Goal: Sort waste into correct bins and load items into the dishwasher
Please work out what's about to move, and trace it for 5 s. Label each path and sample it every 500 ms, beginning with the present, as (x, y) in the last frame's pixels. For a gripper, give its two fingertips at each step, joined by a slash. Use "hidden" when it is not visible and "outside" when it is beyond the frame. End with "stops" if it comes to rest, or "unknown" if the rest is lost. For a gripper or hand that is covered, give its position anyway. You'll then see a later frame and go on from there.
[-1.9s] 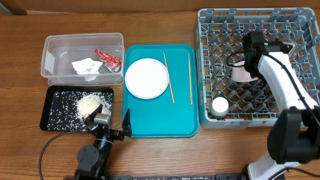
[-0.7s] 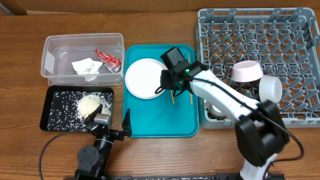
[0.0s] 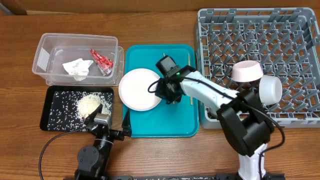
pale pink plate: (141, 89) (194, 47) (249, 22) (246, 32) (241, 39) stops
wooden chopstick: (169, 78) (169, 78) (169, 78) (169, 78) (169, 78) (171, 78) (183, 67) (222, 25) hidden (209, 60) hidden
robot's right gripper: (163, 96)/(163, 96) (221, 52)/(221, 52) (275, 43)/(275, 43) (247, 45)/(263, 49) (169, 73)/(182, 71) (172, 93)/(176, 92) (179, 82)/(179, 82) (215, 63)/(217, 63) (185, 73)/(197, 72) (191, 58)/(191, 58) (203, 55)/(203, 55)

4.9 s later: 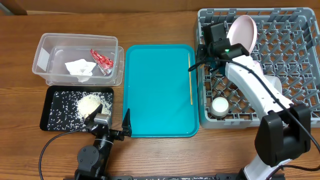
pale pink plate: (242, 39) (239, 41) (239, 41) (239, 42) (239, 42) (239, 42) (239, 42) (238, 45) stops
white bowl: (270, 90) (274, 89) (275, 89) (275, 89) (275, 89) (275, 89) (275, 89) (277, 89) stops
robot's right gripper: (206, 54)/(206, 54) (215, 74)/(216, 74) (199, 68)/(199, 68) (220, 85)/(222, 85) (202, 74)/(214, 77) (196, 71)/(209, 75) (202, 75)/(208, 77) (210, 76)/(211, 76) (215, 76)/(216, 76) (213, 74)/(213, 74) (209, 79)/(229, 76)

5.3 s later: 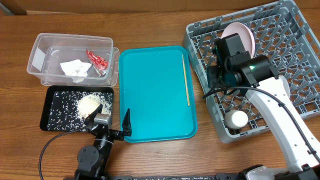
pale pink plate: (238, 46) (238, 46) (238, 46) (247, 42) (247, 42) (247, 42) (247, 42) (247, 42) (247, 42) (246, 41) (244, 39)
wooden chopstick: (186, 80) (186, 80) (186, 80) (186, 80) (186, 80) (186, 80) (186, 84) (206, 53) (216, 61) (216, 66) (210, 63)
white bowl: (278, 89) (278, 89) (278, 89) (283, 89) (283, 89) (283, 89) (283, 89) (283, 89) (283, 89) (279, 89) (270, 92)
robot's right gripper: (210, 78)/(221, 77) (202, 92)/(202, 93) (201, 83)/(201, 83) (205, 65)/(208, 66) (177, 87)/(187, 86) (186, 85)/(190, 85) (188, 93)/(188, 93) (209, 59)/(209, 59) (216, 71)/(227, 68) (214, 82)/(222, 81) (204, 83)/(212, 83)

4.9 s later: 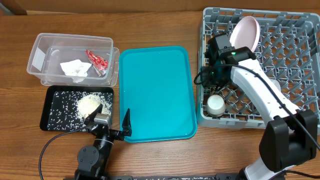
robot's right gripper: (204, 83)/(212, 83) (196, 80)/(196, 80) (198, 100)/(198, 100) (201, 103)/(201, 103) (182, 85)/(208, 78) (214, 101)/(244, 93) (236, 99)/(268, 91) (224, 106)/(251, 98) (223, 105)/(248, 99) (223, 105)/(248, 99) unknown

